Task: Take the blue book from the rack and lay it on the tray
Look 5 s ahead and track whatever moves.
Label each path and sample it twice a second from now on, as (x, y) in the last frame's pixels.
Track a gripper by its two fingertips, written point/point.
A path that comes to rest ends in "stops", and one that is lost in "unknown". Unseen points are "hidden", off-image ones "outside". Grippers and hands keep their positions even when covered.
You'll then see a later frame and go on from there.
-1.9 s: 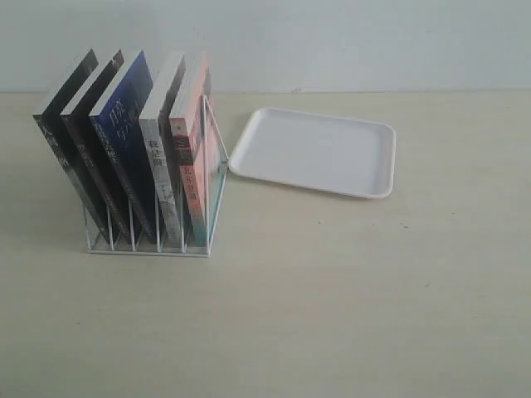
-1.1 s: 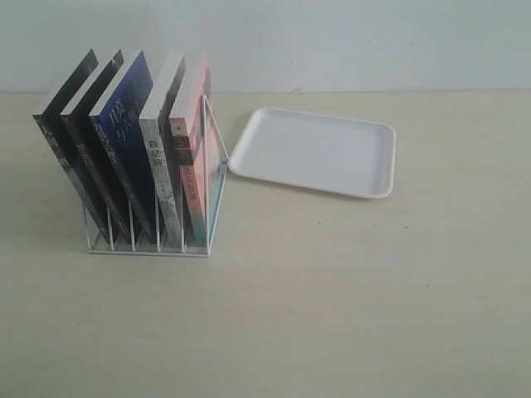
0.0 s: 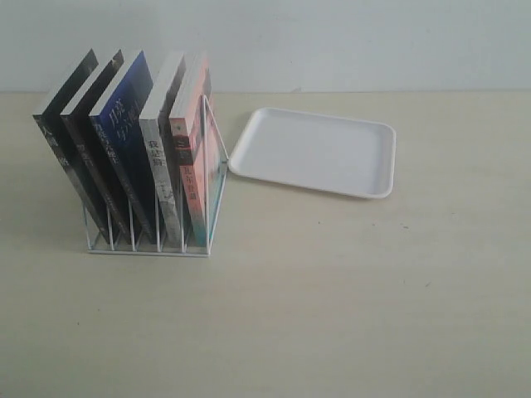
robot's right gripper: outside outside outside outside (457, 93)/(457, 93) (275, 101)/(276, 101) (158, 126)/(180, 123) (163, 151)/(205, 150) (136, 139)/(177, 145) (151, 145)/(188, 150) (158, 159)/(195, 162)

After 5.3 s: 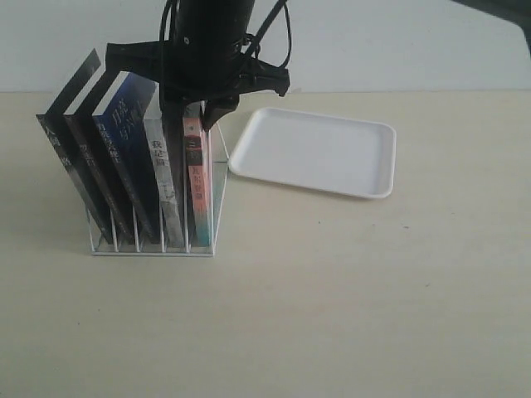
pink and teal book: (197, 147) (199, 147) (202, 143) (193, 80) (194, 101) (196, 122) (197, 143) (198, 146) stops
robot's right gripper: (166, 174)/(190, 176) (170, 177)/(189, 176) (171, 166)/(190, 164) (154, 83)/(175, 83) (152, 77)/(173, 78) (166, 132)/(186, 131) (159, 147)/(186, 146) (125, 89)/(157, 91) (41, 107)/(50, 107) (85, 105)/(93, 103) (94, 138)/(139, 130)

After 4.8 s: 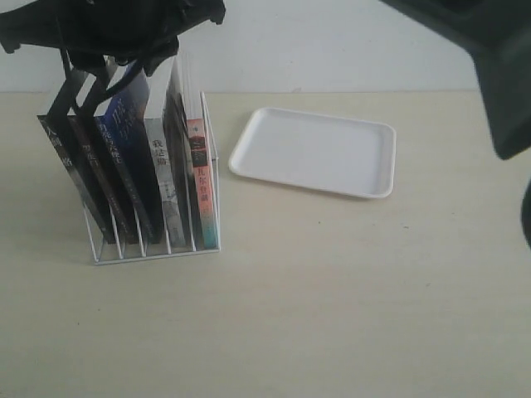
grey and white book: (168, 147) (168, 147) (168, 147) (166, 146) (167, 139) (170, 120) (169, 114) (171, 120) (172, 133) (171, 144) (171, 148)
robot's right gripper: (90, 138)/(135, 129) (97, 142)/(142, 137) (113, 144)/(156, 140) (116, 163)/(156, 160) (131, 167)/(150, 164) (134, 120)/(155, 118) (134, 120)/(155, 118) (134, 120)/(155, 118) (131, 131)/(172, 124) (72, 143)/(122, 140) (54, 153)/(102, 150)

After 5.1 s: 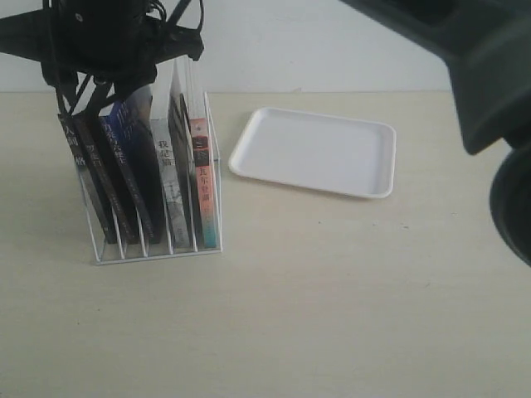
blue book: (135, 144) (135, 144) (144, 147) (145, 147) (149, 138) (150, 90) (150, 42) (151, 4) hidden hidden (465, 50)
robot's right gripper: (56, 158)/(105, 154) (73, 172)/(119, 167) (89, 174)/(133, 168) (96, 174)/(139, 170) (115, 173)/(126, 172) (111, 108)/(124, 107) (108, 100)/(122, 99) outside outside outside (423, 33)/(438, 23)

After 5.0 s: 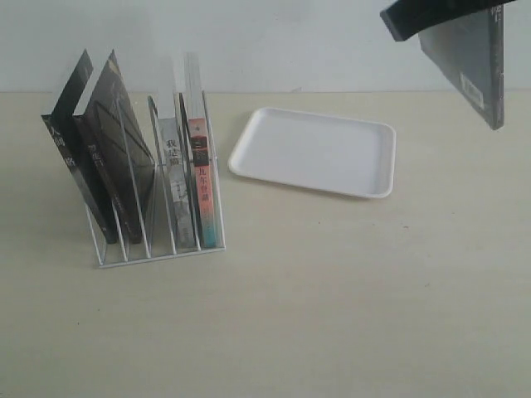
blue book: (465, 50) (394, 75) (357, 87) (340, 104) (329, 117) (321, 135) (312, 155) stops
robot's right gripper: (422, 37)/(436, 26) (335, 91)/(344, 83) (287, 97)/(292, 89) (283, 128)/(288, 121) (269, 135)/(283, 119) (273, 106)/(304, 78) (307, 99)/(312, 94) (328, 52)/(328, 52) (328, 45)/(328, 45) (332, 17)/(332, 17) outside

